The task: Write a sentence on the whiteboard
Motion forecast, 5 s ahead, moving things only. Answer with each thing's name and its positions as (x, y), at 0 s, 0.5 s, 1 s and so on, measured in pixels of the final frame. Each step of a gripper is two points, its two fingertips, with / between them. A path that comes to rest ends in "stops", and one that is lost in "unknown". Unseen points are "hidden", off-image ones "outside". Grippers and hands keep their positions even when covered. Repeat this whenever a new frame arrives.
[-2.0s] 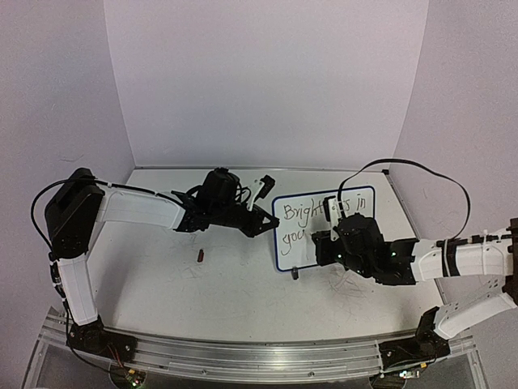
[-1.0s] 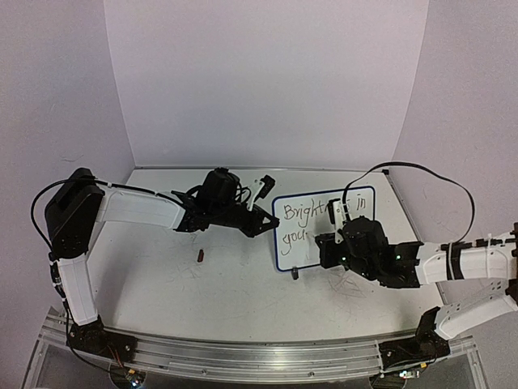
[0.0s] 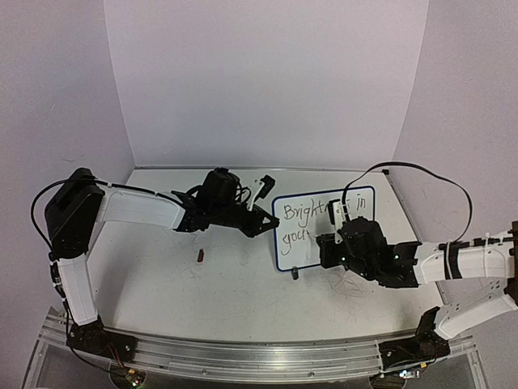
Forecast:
white marker pen: (324, 240) (325, 246) (325, 243) (325, 240) (335, 235) (335, 239) (334, 241) (334, 240) (333, 239) (333, 240) (337, 237)
right gripper: (316, 239)/(318, 236) (316, 245)/(319, 241) (316, 242)/(319, 239) (316, 239)/(319, 236) (329, 234)/(331, 231) (329, 239)/(331, 235) (328, 241)/(330, 238) (327, 240)/(329, 237) (326, 239)/(329, 236) (326, 240)/(329, 237) (330, 237)/(332, 233)

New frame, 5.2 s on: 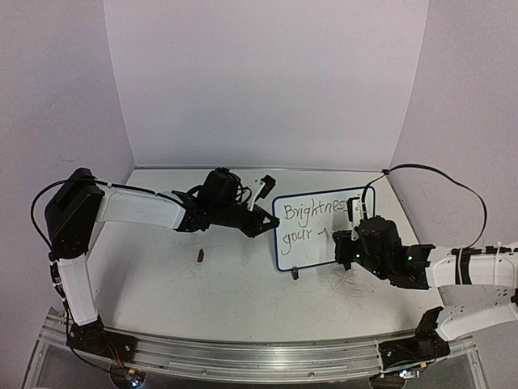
right gripper: (332, 235)/(334, 232) (329, 241)/(332, 238) (332, 238)/(335, 234) (335, 235)/(337, 232) (334, 238)/(337, 235) (336, 240)/(338, 236) (337, 234)/(339, 231) (335, 238)/(337, 235) (332, 246)/(335, 243) (341, 238)/(343, 234) (339, 239)/(342, 236)

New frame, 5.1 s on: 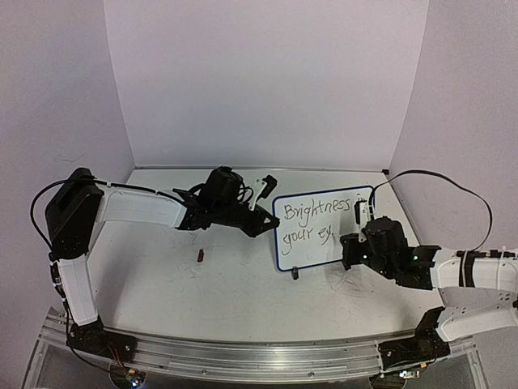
white marker pen: (346, 240) (348, 238) (348, 237) (346, 238) (346, 240) (350, 240) (355, 238) stops
right gripper: (339, 240)/(342, 237) (341, 238)/(343, 234) (341, 236)/(343, 233) (339, 238)/(342, 235) (339, 240)/(342, 236) (343, 239)/(345, 236) (348, 237)/(351, 234) stops

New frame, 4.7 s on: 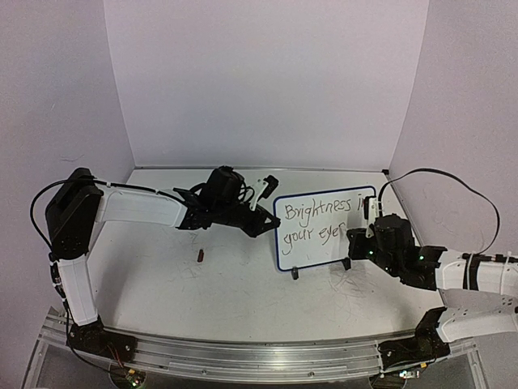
white marker pen: (355, 235) (357, 237) (357, 240) (356, 241) (363, 240) (363, 239) (362, 238) (369, 230) (383, 219) (371, 222) (365, 222)
left gripper: (280, 220)/(280, 224) (281, 220)/(281, 224) (281, 220)/(281, 224) (280, 220)/(280, 224) (281, 220)/(281, 224) (281, 220)/(281, 224) (280, 220)/(280, 224) (274, 220)/(275, 225) (265, 221)/(268, 228) (202, 232)/(201, 241) (202, 256)/(198, 259)
right gripper: (346, 234)/(349, 231) (349, 236)/(352, 233) (349, 239)/(352, 236) (348, 240)/(351, 237) (356, 239)/(359, 236) (356, 238)/(358, 235) (354, 237)/(356, 234) (361, 230)/(363, 227) (376, 219)/(377, 216) (362, 221)/(364, 218) (356, 221)/(357, 217)

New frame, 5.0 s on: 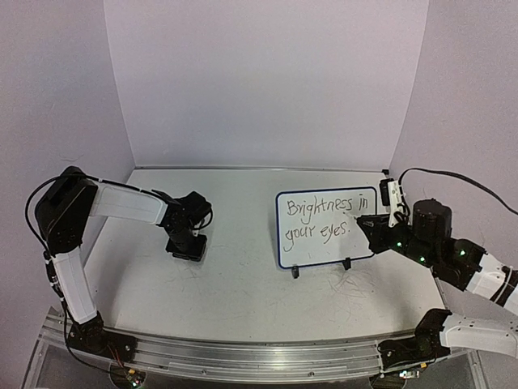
white marker pen: (366, 222) (359, 225) (323, 229) (287, 239) (284, 245) (281, 251) (273, 256) (262, 263) (257, 278) (257, 298) (256, 300)
red marker cap: hidden hidden (231, 235) (246, 255) (247, 259) (248, 262) (245, 266) (240, 270) (236, 282) (238, 297) (236, 294)
left gripper: (202, 256)/(198, 259) (204, 257)/(199, 259) (227, 237)/(227, 242) (240, 257)/(241, 262) (241, 260)/(242, 265) (242, 263)/(243, 268) (239, 266)/(240, 271) (236, 269)/(236, 274) (229, 271)/(230, 280) (182, 217)/(206, 235) (173, 158)/(209, 165)
right gripper: (356, 220)/(358, 217) (349, 224)/(351, 220) (314, 231)/(316, 226) (282, 242)/(282, 237) (279, 249)/(279, 244) (276, 255)/(275, 250) (267, 261)/(267, 256) (257, 267)/(256, 263) (251, 281)/(250, 276) (251, 300)/(252, 295) (310, 219)/(343, 205)

